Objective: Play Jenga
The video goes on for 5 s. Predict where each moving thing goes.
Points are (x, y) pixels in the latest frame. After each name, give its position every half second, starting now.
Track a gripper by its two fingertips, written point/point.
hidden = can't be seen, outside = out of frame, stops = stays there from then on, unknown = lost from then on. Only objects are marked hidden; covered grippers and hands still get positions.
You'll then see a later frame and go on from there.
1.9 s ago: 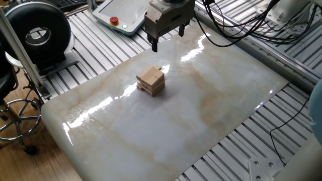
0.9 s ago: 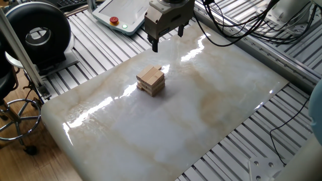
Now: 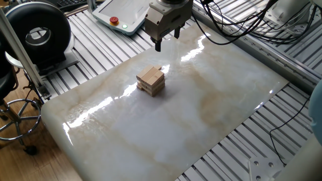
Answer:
gripper: (167, 43)/(169, 42) (167, 43)/(169, 42) (167, 43)/(169, 42) (168, 43)/(169, 42) (167, 42)/(168, 41) (166, 40)/(166, 39) (165, 38)/(165, 37) (162, 38)/(162, 36) (162, 39)/(161, 38) (161, 42)/(161, 41) (163, 38)/(162, 37)

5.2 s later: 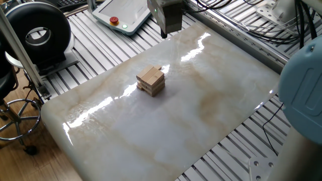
gripper: (163, 36)/(162, 35) (161, 30)/(160, 29) (159, 31)/(158, 30) (157, 33)/(156, 32) (156, 34)/(155, 32) (155, 36)/(154, 35) (153, 40)/(152, 39) (149, 44)/(148, 43) (146, 46)/(145, 45) (148, 45)/(147, 44) (150, 44)/(149, 43)

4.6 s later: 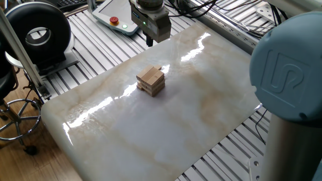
gripper: (149, 45)/(147, 44) (150, 44)/(149, 43) (152, 48)/(150, 47) (154, 51)/(150, 48) (156, 54)/(148, 48) (157, 57)/(149, 51) (161, 61)/(153, 55) (163, 64)/(154, 57) (163, 65)/(155, 59) (165, 66)/(156, 60) (163, 67)/(155, 61)

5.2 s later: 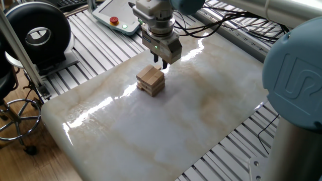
gripper: (163, 67)/(155, 61) (162, 68)/(154, 61) (161, 68)/(153, 62) (160, 69)/(152, 63) (159, 69)/(152, 63) (159, 69)/(152, 63) (161, 69)/(153, 63) (160, 71)/(152, 65) (160, 72)/(152, 66) (160, 72)/(152, 66) (157, 72)/(153, 69)

